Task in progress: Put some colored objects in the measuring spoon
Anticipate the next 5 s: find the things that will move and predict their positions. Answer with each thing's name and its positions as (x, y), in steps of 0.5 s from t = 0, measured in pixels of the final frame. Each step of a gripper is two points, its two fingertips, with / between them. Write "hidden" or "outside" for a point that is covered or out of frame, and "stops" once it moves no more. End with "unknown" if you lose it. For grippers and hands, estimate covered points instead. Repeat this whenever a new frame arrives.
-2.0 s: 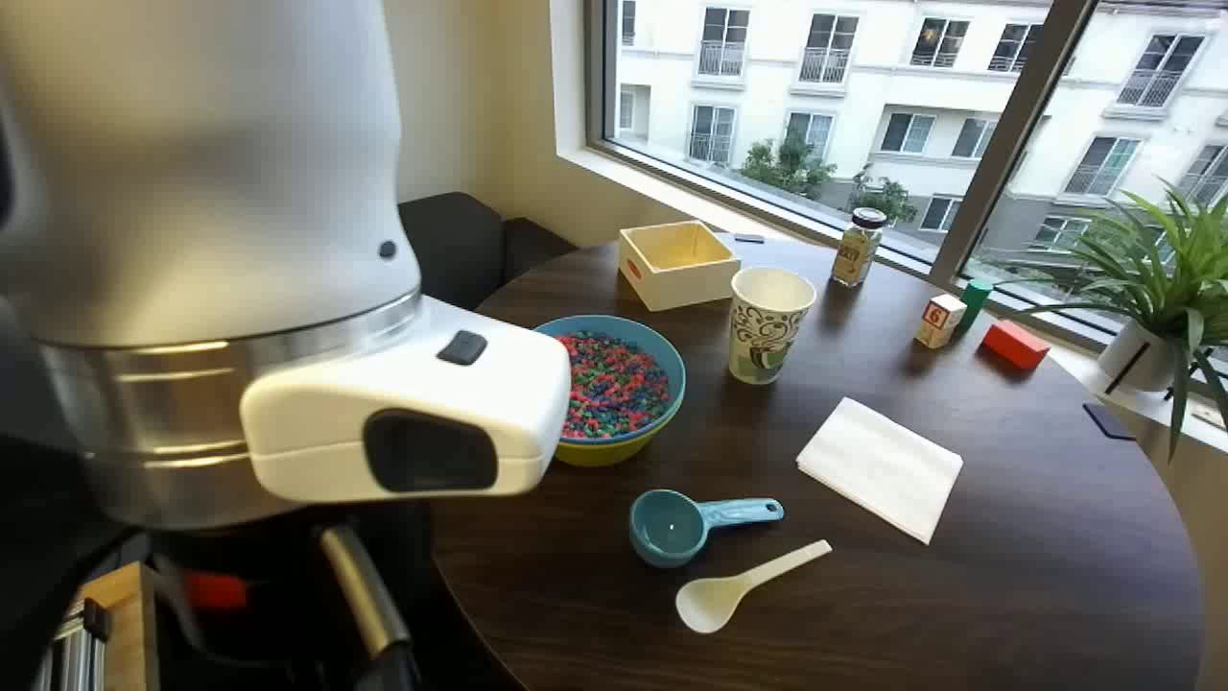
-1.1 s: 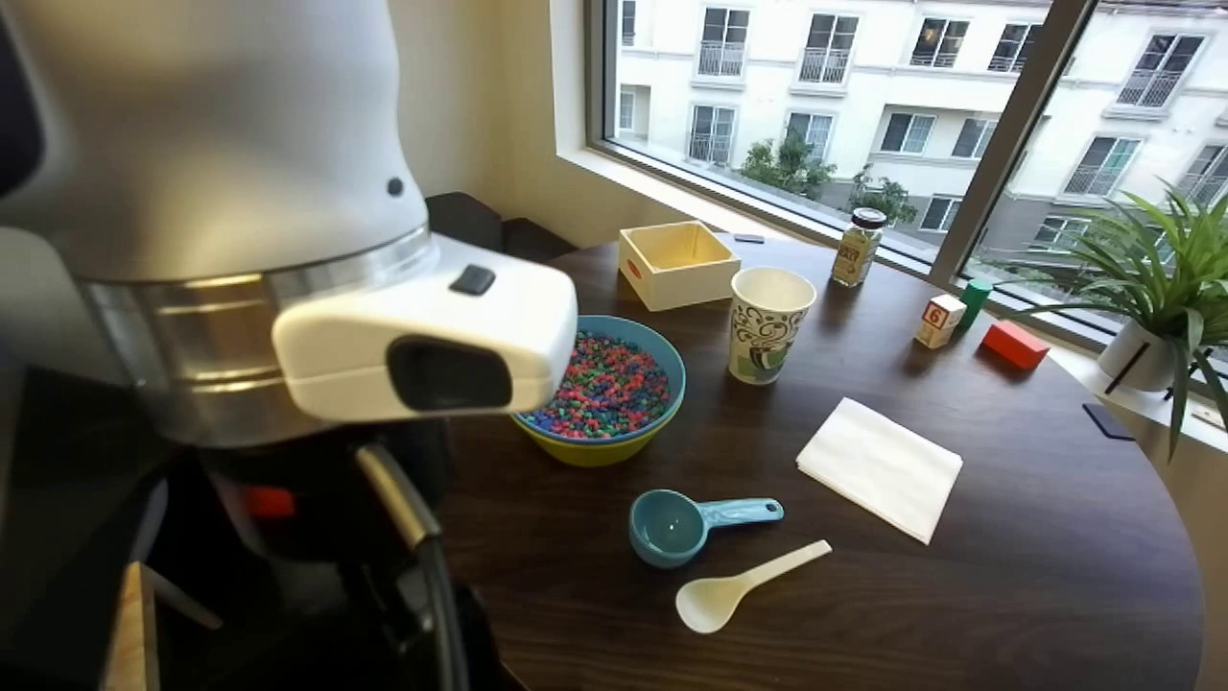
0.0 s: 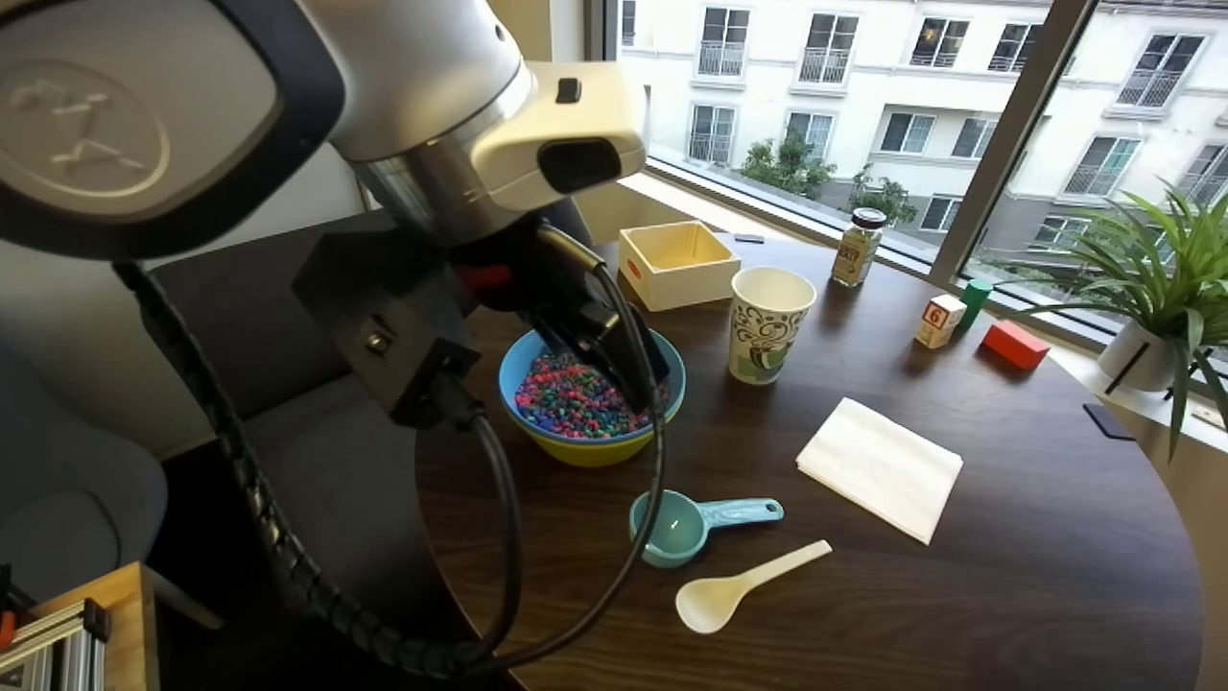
small cluster of colored beads: (618, 397) (618, 397) (618, 397) (618, 397) (618, 397) (618, 396) (617, 380) (616, 364) (651, 369) (667, 467) (676, 522)
gripper: (643, 403)/(567, 352) (611, 387)/(548, 333) (613, 407)/(557, 353) (622, 408)/(579, 369) (618, 400)/(588, 372) (615, 397)/(588, 373) (606, 386)/(600, 381) (613, 366)/(608, 361) (639, 369)/(633, 363) (657, 464)/(652, 455) (665, 501)/(660, 491)

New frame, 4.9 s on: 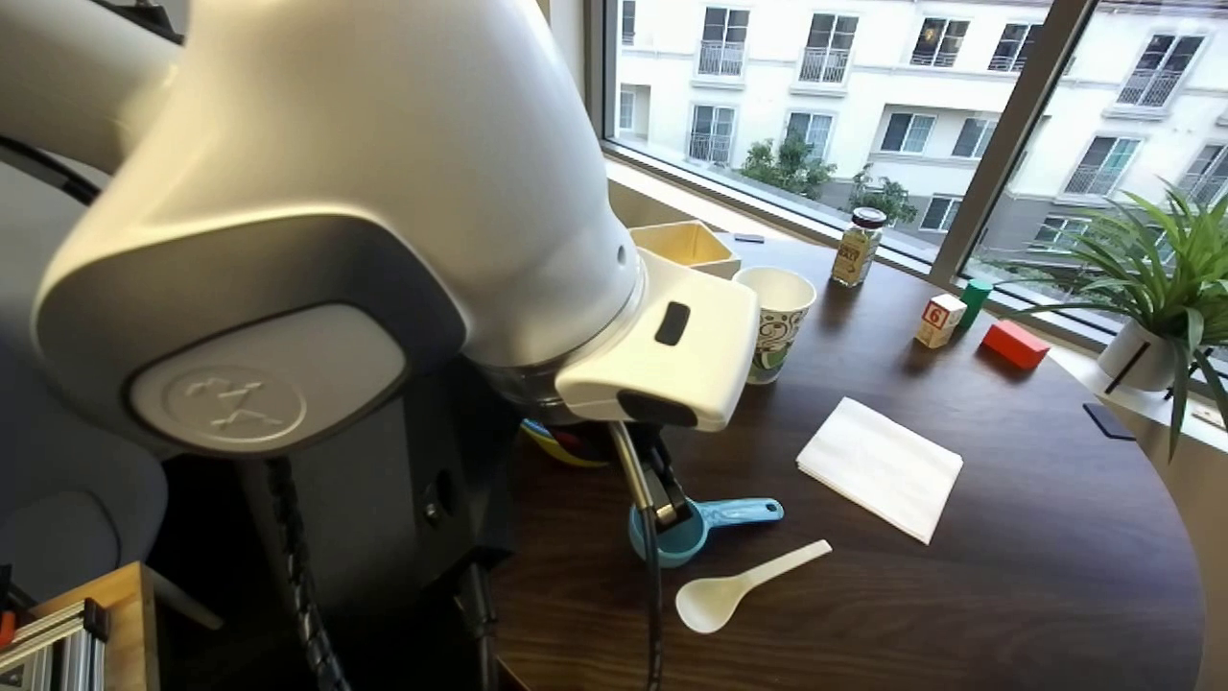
small cluster of colored beads: (675, 520) (677, 532) (677, 536) (666, 543) stops
small cluster of colored beads: hidden hidden hidden hidden hidden (608, 384) (608, 384) (608, 384) (608, 384) (616, 375) (639, 349)
gripper: (664, 498)/(659, 488) (674, 506)/(668, 497) (679, 518)/(667, 494) (699, 533)/(659, 458) (741, 450)/(677, 374) (657, 351)/(600, 303) (628, 374)/(586, 338) (617, 386)/(586, 358) (608, 382)/(597, 372) (609, 372)/(605, 368) (639, 349)/(634, 345)

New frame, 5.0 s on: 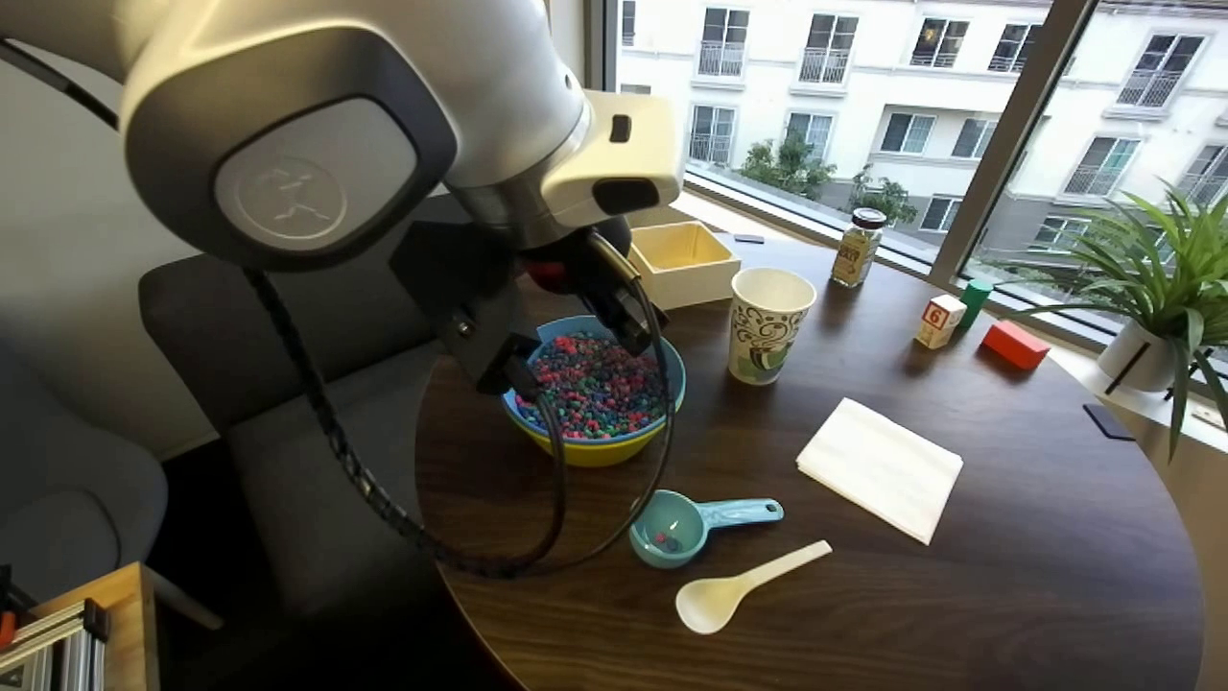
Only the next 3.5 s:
small cluster of colored beads: (639, 349) (659, 452) (669, 521) (674, 539) stops
gripper: (639, 349)/(634, 345) (656, 442)/(652, 436) (649, 507)/(645, 500) (663, 515)/(659, 508) (675, 514)/(670, 507) (686, 532)/(659, 487) (742, 524)/(677, 436) (720, 372)/(648, 312)

